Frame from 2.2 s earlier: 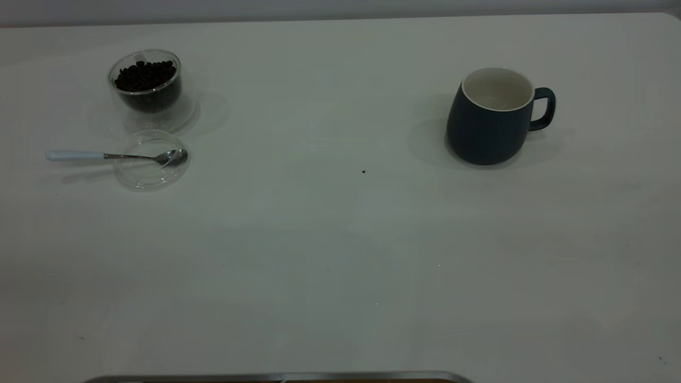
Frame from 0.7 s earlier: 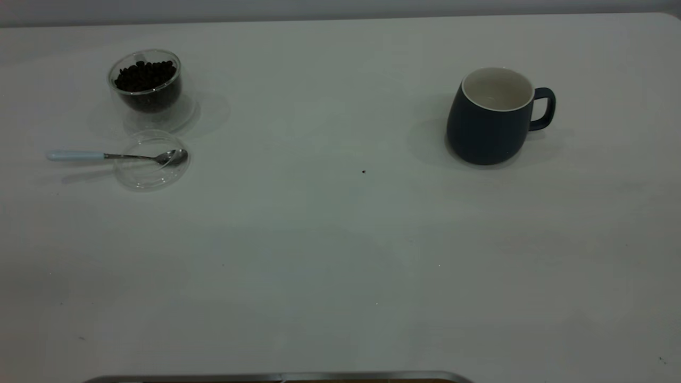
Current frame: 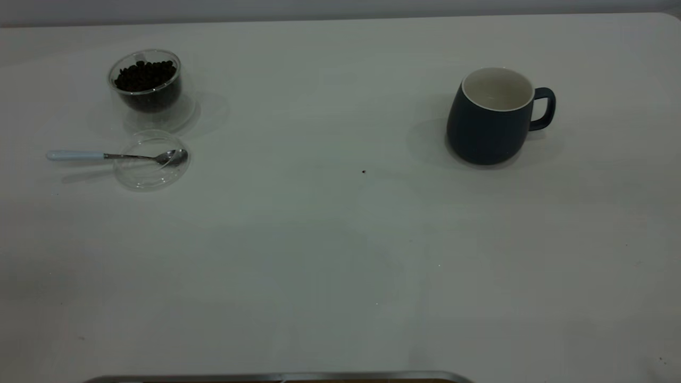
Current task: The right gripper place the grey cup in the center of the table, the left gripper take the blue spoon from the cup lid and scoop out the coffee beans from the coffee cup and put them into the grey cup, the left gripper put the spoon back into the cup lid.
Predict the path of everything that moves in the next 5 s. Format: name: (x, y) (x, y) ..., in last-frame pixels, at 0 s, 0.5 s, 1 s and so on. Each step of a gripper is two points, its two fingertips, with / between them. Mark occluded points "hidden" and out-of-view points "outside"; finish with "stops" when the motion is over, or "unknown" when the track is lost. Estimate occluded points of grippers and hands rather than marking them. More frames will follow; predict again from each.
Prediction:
dark grey mug: (494, 116) (494, 116) (494, 116) (494, 116) (483, 116) (433, 116) (357, 120) (329, 121) stops
robot's right gripper: outside outside (655, 55)/(680, 15) (600, 81)/(604, 42) (559, 108)/(555, 74) (488, 122)/(485, 89) (398, 115)/(400, 83) (386, 114)/(389, 82) outside outside outside

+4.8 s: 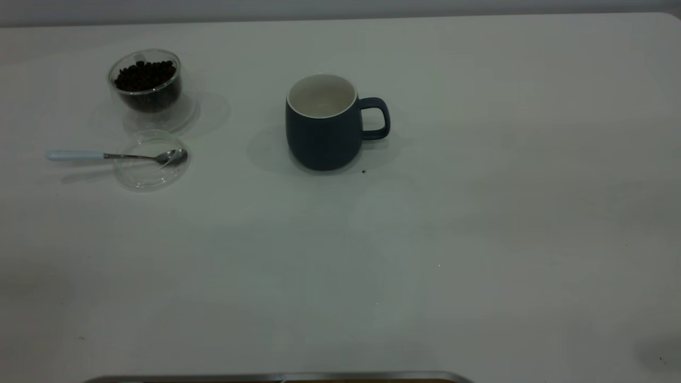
robot's left gripper: outside outside outside outside outside outside outside outside outside outside outside/(16, 117)

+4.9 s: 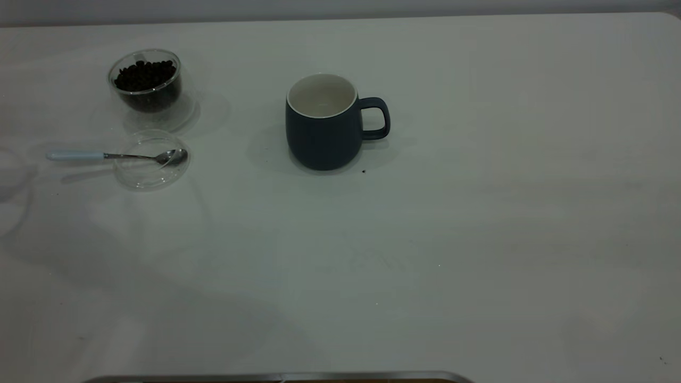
blue-handled spoon: (118, 156) (118, 156) (118, 156) (118, 156) (118, 156) (118, 156) (119, 156) (124, 151) (119, 142) (112, 139) (86, 83)
robot's left gripper: outside/(12, 115) (19, 160)/(44, 137) (55, 179)/(75, 159) (83, 171)/(104, 155) (86, 172)/(106, 155) (91, 183)/(111, 165) (94, 182)/(109, 168) (102, 176)/(109, 168) (103, 162)/(107, 157) (95, 159)/(98, 155) (60, 112)/(60, 106)

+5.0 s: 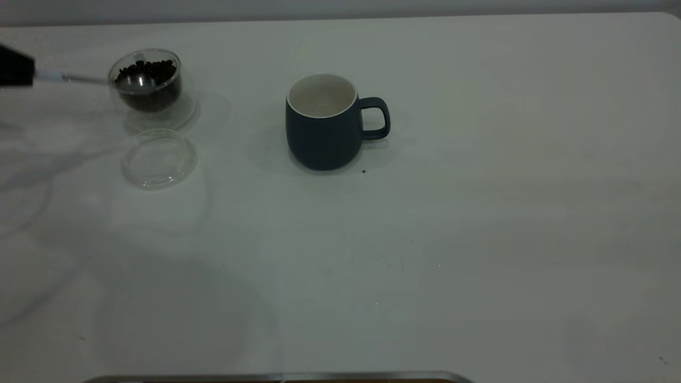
blue-handled spoon: (84, 79) (79, 43) (94, 67) (102, 80) (101, 82) (100, 83) (84, 74) (81, 72) (81, 72) (79, 68) (80, 60)
spoonful of coffee beans: (146, 77) (146, 77) (146, 77) (146, 77) (146, 77) (146, 77) (139, 71) (138, 70) (138, 70) (137, 66) (138, 58)
robot's left gripper: (58, 104)/(59, 98) (56, 64)/(57, 58) (76, 100)/(77, 94) (87, 103)/(89, 97) (87, 107)/(89, 99) (87, 106)/(89, 99) (65, 97)/(66, 89) (66, 98)/(66, 90) (66, 98)/(66, 89) (65, 96)/(65, 87) (63, 86)/(63, 77)

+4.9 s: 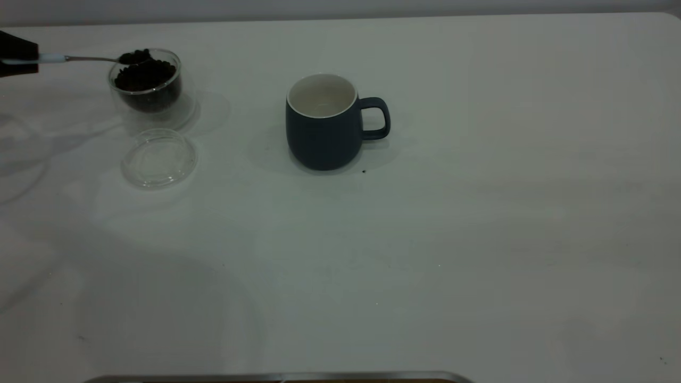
blue-handled spoon: (77, 60) (95, 63) (138, 59) (207, 61) (254, 64) (262, 70) (264, 67) (241, 49) (193, 78) (145, 107) (111, 135)
spoonful of coffee beans: (135, 57) (153, 62) (195, 60) (263, 65) (310, 71) (318, 74) hidden hidden hidden hidden hidden
robot's left gripper: (59, 84)/(59, 76) (79, 87)/(80, 78) (118, 81)/(119, 73) (194, 77)/(196, 68) (242, 83)/(244, 75) (243, 85)/(245, 80) (253, 89)/(255, 88) (202, 56)/(203, 53) (87, 153)/(89, 149) (91, 139)/(93, 135) (92, 148)/(94, 144)

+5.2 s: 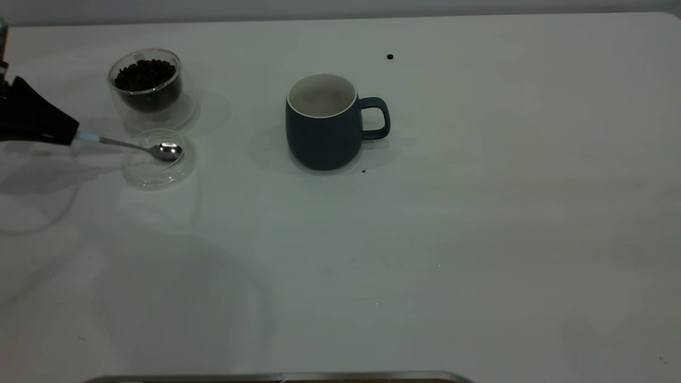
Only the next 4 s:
blue-handled spoon: (115, 143) (128, 150) stops
robot's left gripper: (95, 154)/(97, 151) (111, 167)/(113, 163) (110, 169)/(114, 163) (103, 171)/(112, 158) (34, 72)/(40, 53) outside outside outside outside

